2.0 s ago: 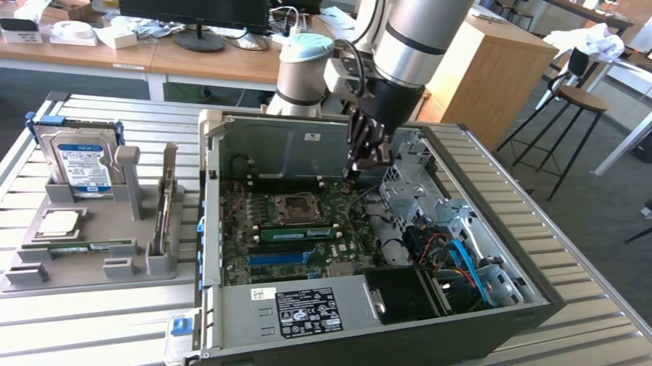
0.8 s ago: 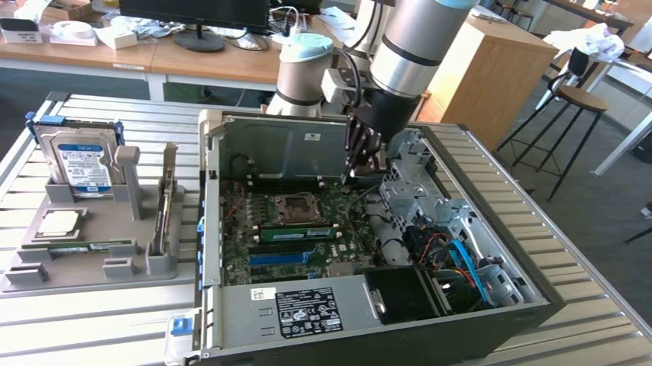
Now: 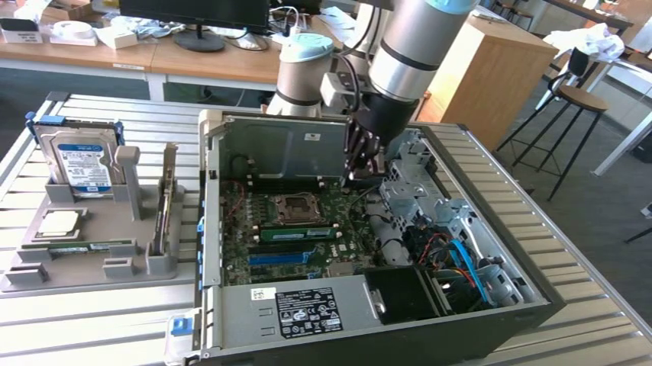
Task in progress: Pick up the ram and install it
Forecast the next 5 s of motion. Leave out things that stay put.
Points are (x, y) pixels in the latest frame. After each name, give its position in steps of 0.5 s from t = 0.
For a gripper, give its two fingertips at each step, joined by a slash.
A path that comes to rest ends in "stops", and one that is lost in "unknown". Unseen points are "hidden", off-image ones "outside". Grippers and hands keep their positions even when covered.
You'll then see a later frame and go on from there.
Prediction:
gripper: (346, 185)/(346, 185) (345, 187)/(345, 187) (345, 188)/(345, 188) (344, 190)/(344, 190) (343, 192)/(343, 192) (342, 197)/(342, 197) (341, 199)/(341, 199) (340, 201)/(340, 201) stops

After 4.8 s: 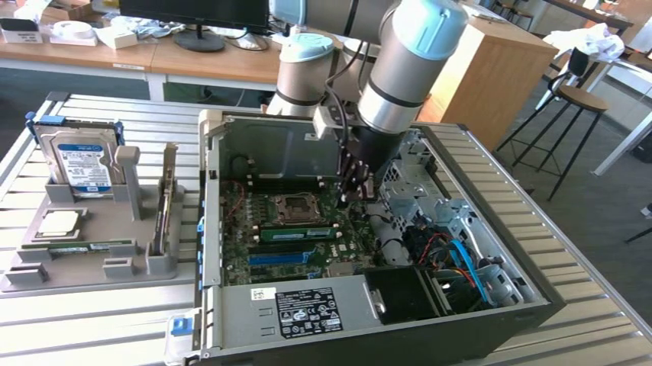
gripper: (339, 205)/(339, 205) (338, 207)/(338, 207) (337, 209)/(337, 209) (337, 211)/(337, 211) (336, 212)/(336, 212) (336, 213)/(336, 213) (335, 215)/(335, 215) stops

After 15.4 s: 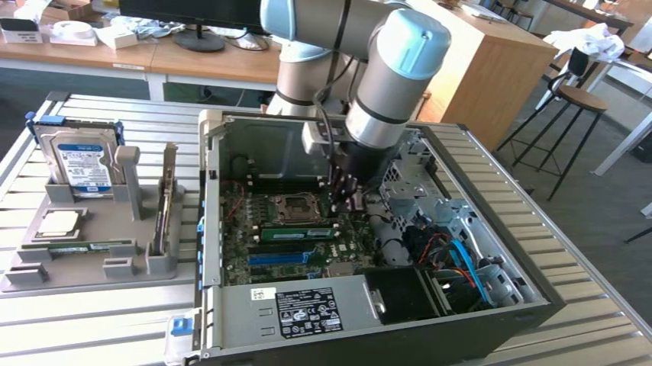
gripper: (329, 214)/(329, 214) (323, 214)/(323, 215) (316, 215)/(316, 215) (310, 215)/(310, 215) (303, 215)/(303, 215) (298, 215)/(298, 216) (293, 216)/(293, 216) (288, 216)/(288, 216) stops

